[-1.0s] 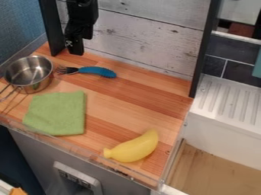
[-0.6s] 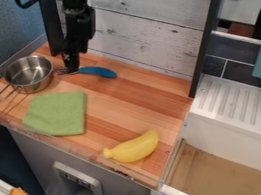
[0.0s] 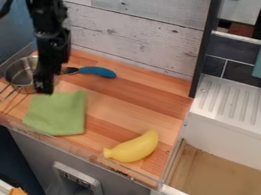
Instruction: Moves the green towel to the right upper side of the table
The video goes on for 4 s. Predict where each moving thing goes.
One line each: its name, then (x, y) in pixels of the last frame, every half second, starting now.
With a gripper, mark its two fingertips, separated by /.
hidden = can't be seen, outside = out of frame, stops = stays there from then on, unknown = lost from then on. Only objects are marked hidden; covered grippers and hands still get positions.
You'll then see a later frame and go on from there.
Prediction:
green towel: (57, 113) (57, 113) (58, 113) (75, 115) (103, 110) (133, 103) (154, 96) (162, 93) (163, 92)
black robot gripper: (42, 94)/(47, 92) (34, 117)/(39, 115) (36, 128)/(41, 125) (54, 131)/(59, 128) (83, 124)/(87, 121) (115, 115)/(119, 112) (135, 106)/(139, 104) (144, 102)/(147, 100) (142, 91)/(146, 89)

